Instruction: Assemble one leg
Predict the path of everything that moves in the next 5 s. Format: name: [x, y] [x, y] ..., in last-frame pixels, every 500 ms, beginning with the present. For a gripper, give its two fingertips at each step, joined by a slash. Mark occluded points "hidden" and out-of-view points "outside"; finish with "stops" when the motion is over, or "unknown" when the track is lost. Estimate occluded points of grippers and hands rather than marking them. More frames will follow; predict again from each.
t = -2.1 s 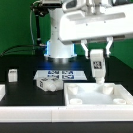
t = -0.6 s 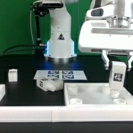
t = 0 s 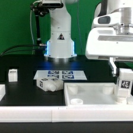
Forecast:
white table leg with marker tags: [124, 86] [123, 87] [122, 87] [122, 87] [122, 87] [122, 87] [122, 87] [122, 87] [122, 87] [123, 87] [121, 87]
gripper: [120, 76]/[132, 76] [118, 78]/[130, 79] [117, 78]/[129, 79] [110, 76]/outside [103, 67]/[131, 68] [106, 62]/outside [108, 64]/outside [106, 74]/outside [110, 81]/outside [116, 81]/outside [116, 82]/[128, 83]

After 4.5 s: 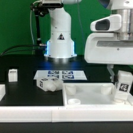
white table leg with marker tags: [123, 87] [121, 87] [119, 87] [118, 87] [118, 87] [118, 87] [119, 87] [120, 87] [120, 87] [121, 87] [123, 88]
gripper: [116, 81]/outside [116, 82]/[128, 83] [115, 82]/[125, 84] [119, 81]/[124, 84] [114, 80]/[129, 84] [106, 77]/[130, 81] [103, 81]/[130, 82] [110, 82]/[131, 83] [115, 82]/[126, 83] [120, 82]/[126, 84] [127, 83]/[128, 86]

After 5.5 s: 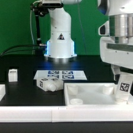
white table leg with marker tags: [124, 88] [124, 88] [123, 88] [123, 88] [122, 88] stops
gripper: [120, 81]/outside [118, 82]/outside [118, 83]/outside [117, 84]/[126, 86] [123, 84]/[125, 87] [115, 84]/[130, 88] [110, 84]/outside [112, 83]/outside [117, 83]/[128, 85] [119, 83]/[123, 86] [114, 81]/[130, 87]

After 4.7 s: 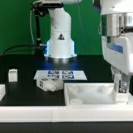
gripper: [118, 82]/[123, 86] [112, 83]/outside [107, 84]/outside [113, 85]/[126, 86] [114, 85]/[123, 87] [120, 84]/[121, 88] [118, 84]/outside [112, 85]/outside [114, 86]/[130, 88] [115, 86]/[125, 88] [119, 85]/[121, 88]

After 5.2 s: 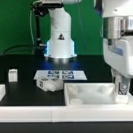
gripper: [118, 84]/[123, 89] [109, 85]/[131, 91] [108, 89]/outside [115, 89]/[128, 90] [120, 89]/[129, 92] [126, 90]/[127, 94] [120, 89]/[130, 95] [116, 86]/outside [109, 87]/outside [116, 87]/[129, 88] [116, 86]/[125, 89]

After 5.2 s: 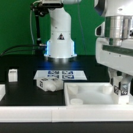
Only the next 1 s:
gripper: [116, 86]/[122, 89] [119, 85]/[119, 89] [119, 85]/[119, 89]

